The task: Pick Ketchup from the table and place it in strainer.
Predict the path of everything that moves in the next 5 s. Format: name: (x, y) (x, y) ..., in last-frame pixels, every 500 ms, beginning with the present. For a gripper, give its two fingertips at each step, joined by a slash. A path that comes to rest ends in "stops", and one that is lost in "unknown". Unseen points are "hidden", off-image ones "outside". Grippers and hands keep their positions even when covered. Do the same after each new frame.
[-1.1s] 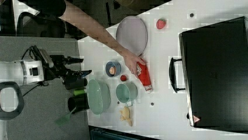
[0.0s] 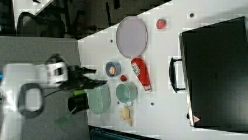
red ketchup bottle: (141, 73) (141, 73) (141, 73) (141, 73) (140, 73) (139, 72) (130, 72) (116, 72) (100, 80) (85, 89) (88, 88)
robot gripper: (96, 71)/(107, 82) (111, 72)/(120, 80) (126, 74)/(133, 79) (141, 75)/(146, 77) (142, 75)/(146, 76) (143, 74)/(147, 76) (133, 75)/(137, 76) (115, 75)/(119, 77) (98, 85)/(101, 85) (82, 94)/(85, 94) (85, 95)/(90, 98)

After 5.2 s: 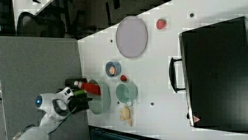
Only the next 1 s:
robot gripper: (86, 96)/(93, 99) (85, 92)/(91, 95) (84, 88)/(89, 91)

